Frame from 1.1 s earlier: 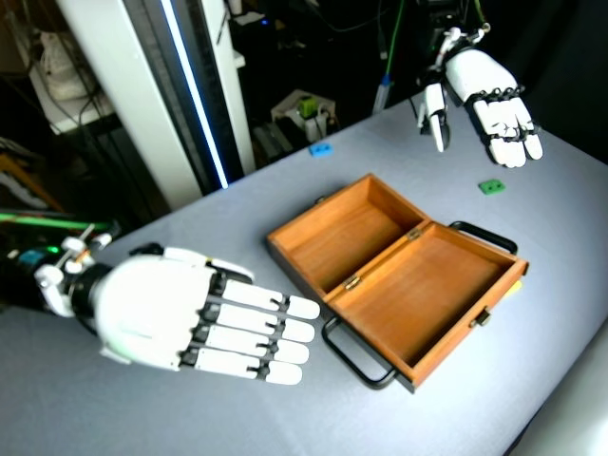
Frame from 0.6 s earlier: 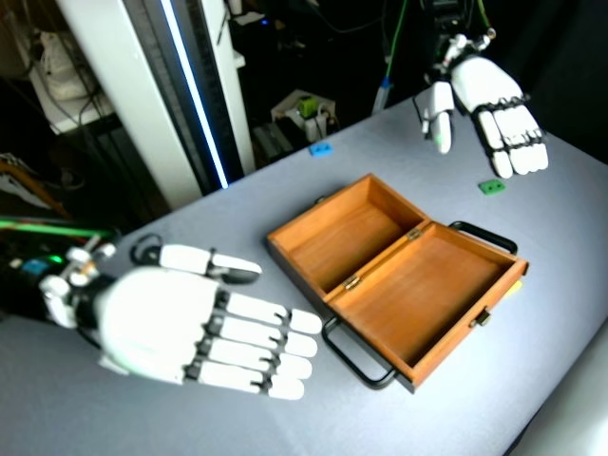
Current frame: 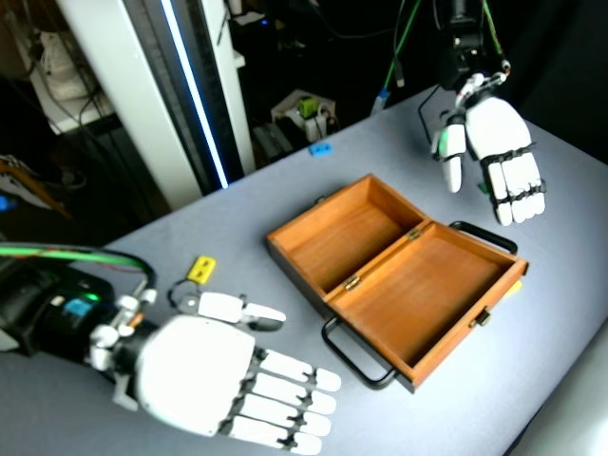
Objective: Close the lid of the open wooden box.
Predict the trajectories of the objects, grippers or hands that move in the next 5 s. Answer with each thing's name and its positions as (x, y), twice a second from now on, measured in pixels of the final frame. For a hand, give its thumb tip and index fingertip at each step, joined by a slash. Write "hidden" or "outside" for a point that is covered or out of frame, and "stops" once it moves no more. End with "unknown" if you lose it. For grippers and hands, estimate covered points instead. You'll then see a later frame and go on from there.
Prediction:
wooden box with hinged lid: (394, 277) (393, 277) (391, 277) (385, 274) (367, 259) (359, 249) (352, 234) (344, 219) (333, 206) (326, 202) (324, 206)
left robot hand: (285, 319)/(340, 383) (293, 320)/(345, 383) (301, 321)/(350, 382) (308, 320)/(355, 379) (306, 310)/(361, 367) (303, 302)/(358, 359) (286, 278)/(355, 333) (269, 254)/(352, 306) (253, 237)/(339, 283) (247, 230)/(327, 271) (245, 232)/(322, 270)
right robot hand: (455, 192)/(505, 225) (450, 201)/(498, 233) (445, 210)/(490, 241) (440, 213)/(484, 243) (435, 196)/(482, 227) (435, 186)/(480, 223) (426, 172)/(472, 211) (418, 158)/(463, 198) (405, 146)/(447, 188) (398, 145)/(438, 182) (397, 149)/(440, 181)

